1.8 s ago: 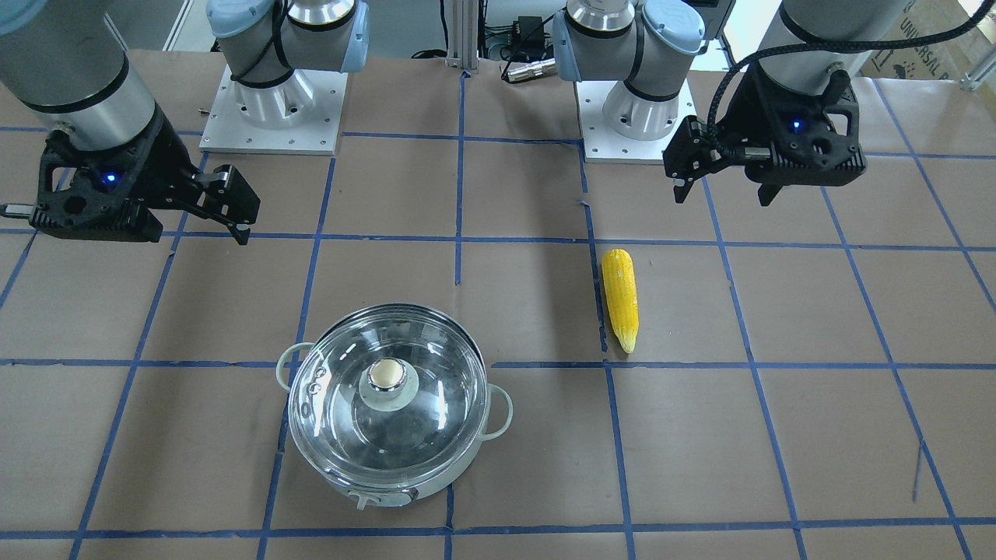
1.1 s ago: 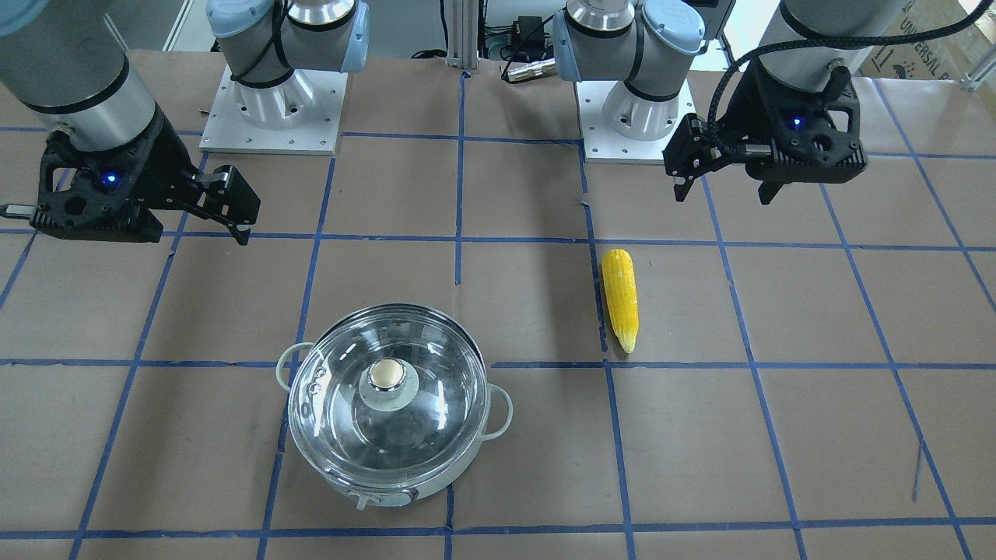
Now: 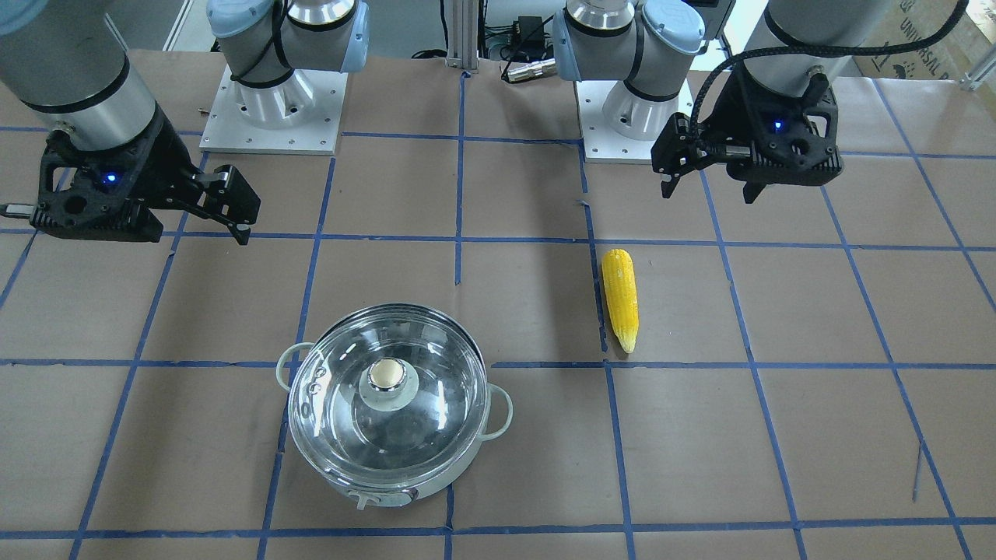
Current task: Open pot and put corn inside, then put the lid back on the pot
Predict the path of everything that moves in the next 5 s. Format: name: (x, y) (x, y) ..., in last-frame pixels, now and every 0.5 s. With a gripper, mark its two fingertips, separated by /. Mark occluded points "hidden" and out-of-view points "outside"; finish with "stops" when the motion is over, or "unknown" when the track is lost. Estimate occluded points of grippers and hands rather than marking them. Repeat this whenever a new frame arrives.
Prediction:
robot's right gripper: (244, 240)/(163, 237) (245, 246)/(164, 243) (344, 304)/(264, 305) (414, 360)/(337, 357) (434, 379)/(360, 376) (428, 377)/(355, 375) (426, 377)/(354, 374) (423, 378)/(351, 376) (422, 380)/(353, 378) (419, 383)/(359, 381) (407, 384)/(366, 383)

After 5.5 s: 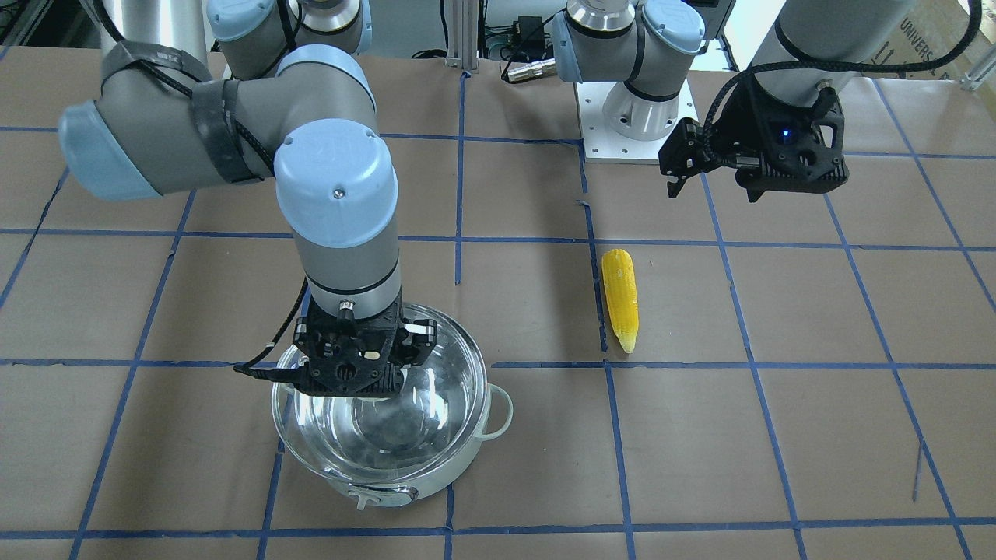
glass pot lid with knob: (378, 390) (294, 352) (211, 313) (127, 275) (150, 262) (176, 250) (199, 241) (210, 238) (220, 237) stops
yellow corn cob: (621, 299) (621, 299) (621, 299) (621, 299) (617, 305) (613, 311) (590, 325) (500, 370) (442, 393) (422, 398) (416, 401)
robot's left gripper: (747, 196)/(674, 192) (709, 238)/(646, 234) (672, 273)/(617, 269) (651, 288)/(602, 286) (643, 293)/(604, 291) (635, 296)/(614, 295) (606, 308)/(590, 307) (516, 349)/(497, 348) (445, 363)/(425, 364) (432, 373)/(412, 373) (433, 375)/(391, 375)
robot's right gripper: (393, 372)/(352, 371) (286, 326)/(240, 323) (158, 279)/(110, 276) (130, 257)/(83, 255) (154, 233)/(109, 232) (190, 226)/(146, 226) (207, 221)/(164, 222) (212, 217)/(169, 217) (235, 218)/(192, 217) stops

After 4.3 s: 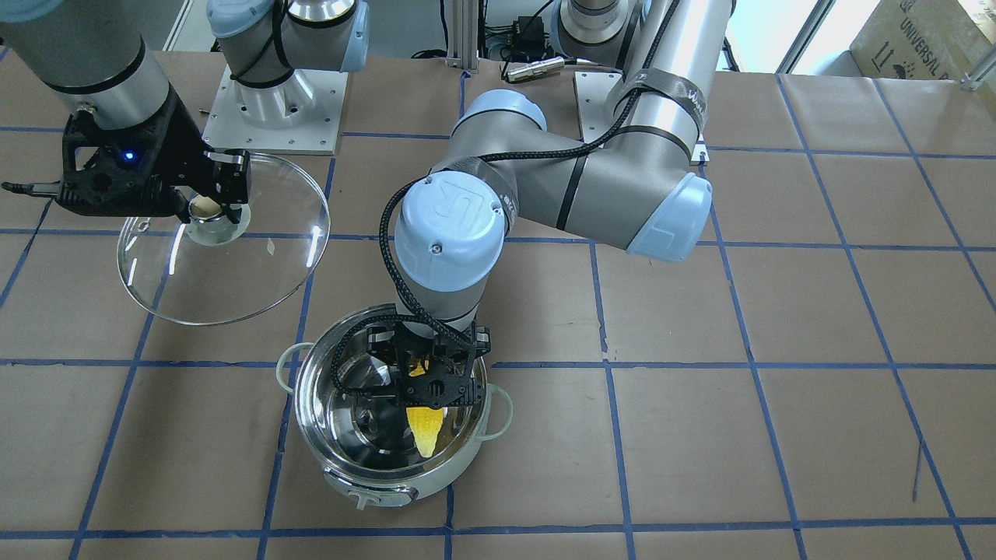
glass pot lid with knob: (224, 238) (224, 239) (224, 241) (254, 267) (292, 299) (321, 320) (348, 340) (375, 359) (383, 368) (386, 375) (388, 383)
robot's left gripper: (436, 368)/(417, 368) (426, 377)/(405, 376) (450, 373)/(385, 373) (544, 347)/(469, 343) (692, 247)/(616, 239) (760, 182)/(684, 177) (757, 189)/(680, 186) stops
robot's right gripper: (236, 218)/(193, 218) (237, 220)/(194, 220) (237, 220)/(194, 220) (254, 234)/(211, 235) (309, 273)/(268, 275) (360, 324)/(318, 328) (384, 336)/(344, 341) (396, 341)/(356, 346) (398, 350)/(358, 355) (403, 359)/(364, 364) (408, 364)/(369, 370)

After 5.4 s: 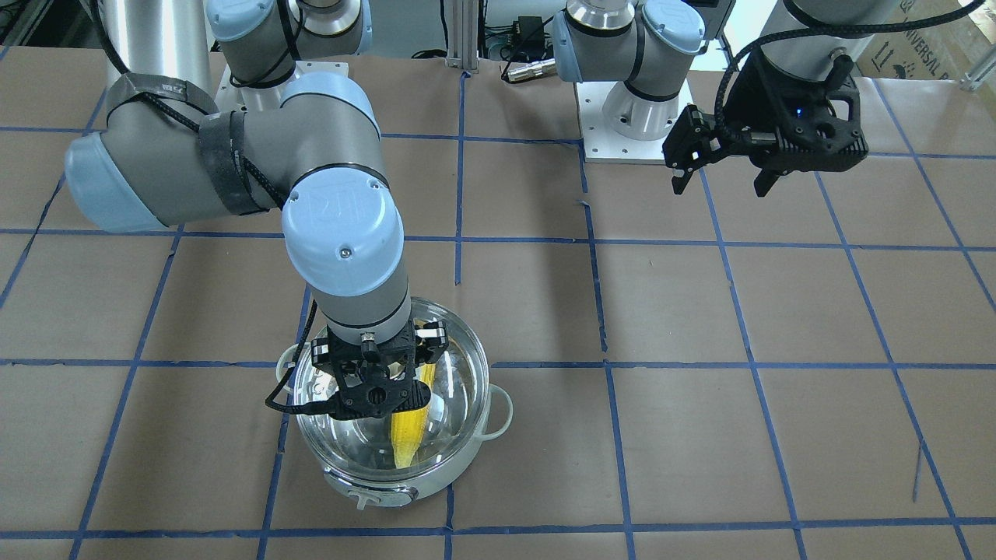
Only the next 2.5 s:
robot's right gripper: (409, 370)/(370, 375) (406, 372)/(368, 377) (408, 374)/(364, 381) (408, 374)/(343, 382) (307, 349)/(219, 352) (243, 287)/(157, 283)

